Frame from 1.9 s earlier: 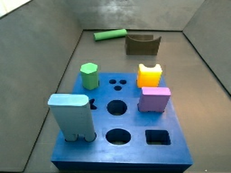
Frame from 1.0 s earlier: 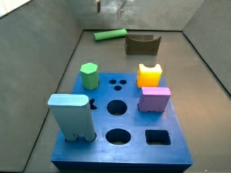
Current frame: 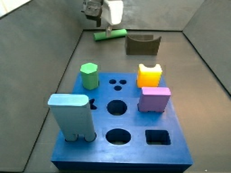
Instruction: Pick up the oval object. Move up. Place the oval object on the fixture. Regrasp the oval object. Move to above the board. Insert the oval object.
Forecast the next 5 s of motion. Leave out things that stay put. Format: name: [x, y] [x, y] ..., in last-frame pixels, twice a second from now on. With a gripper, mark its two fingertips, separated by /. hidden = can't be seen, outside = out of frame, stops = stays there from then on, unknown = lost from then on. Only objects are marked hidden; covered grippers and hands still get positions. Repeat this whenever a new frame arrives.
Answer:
green oval peg: [110, 35] [110, 35] [110, 34] [110, 34] [110, 34] [111, 28] [112, 24] hidden hidden hidden hidden
gripper: [108, 36]/[100, 28] [103, 41]/[98, 32] [102, 40]/[99, 34] [102, 39]/[99, 36] [103, 39]/[100, 35] [103, 36]/[101, 33] [103, 27]/[100, 23] [103, 17]/[100, 14] [102, 4]/[99, 1] outside outside

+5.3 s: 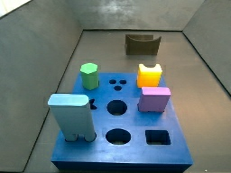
green oval peg: hidden hidden hidden [145, 6] [144, 10] [143, 16] [142, 27] [142, 35] [142, 36] stops
gripper: outside outside [150, 6]/[137, 7] [155, 7]/[143, 8] [155, 7]/[143, 7] [155, 7]/[143, 7] [152, 25]/[141, 25] [155, 37]/[135, 37] [161, 24]/[136, 23] [163, 5]/[137, 5] [150, 6]/[123, 5]

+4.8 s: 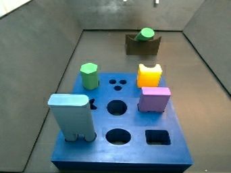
gripper: [156, 6]/[129, 5] [141, 6]/[113, 5] [126, 25]/[101, 23] [124, 39]/[103, 33] [122, 41]/[106, 30] [121, 42]/[110, 26] [117, 42]/[114, 20] [113, 42]/[116, 18] [112, 42]/[115, 18] [115, 41]/[115, 17] [126, 41]/[126, 18]

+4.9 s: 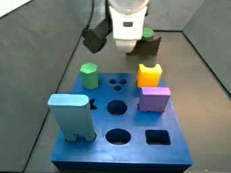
green oval peg: [143, 38] [142, 37] [142, 37] [141, 37] [148, 20] [152, 6] hidden [118, 0] [107, 1] [99, 3] [102, 5]
gripper: [124, 41]/[124, 18] [133, 42]/[133, 18] [140, 42]/[141, 18] [145, 35]/[145, 25] [151, 21]/[151, 10] [156, 1]/outside outside outside outside outside outside

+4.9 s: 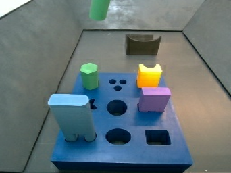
green oval peg: [100, 4] [110, 6] [106, 7] [102, 22] [98, 36] [95, 51] [97, 73] [100, 92] hidden hidden hidden
gripper: outside outside outside outside [116, 4]/outside [109, 39]/[89, 27] [100, 74]/[91, 55] [94, 88]/[95, 67] [107, 105]/[106, 84] [118, 102]/[117, 83] [115, 125]/[116, 105]

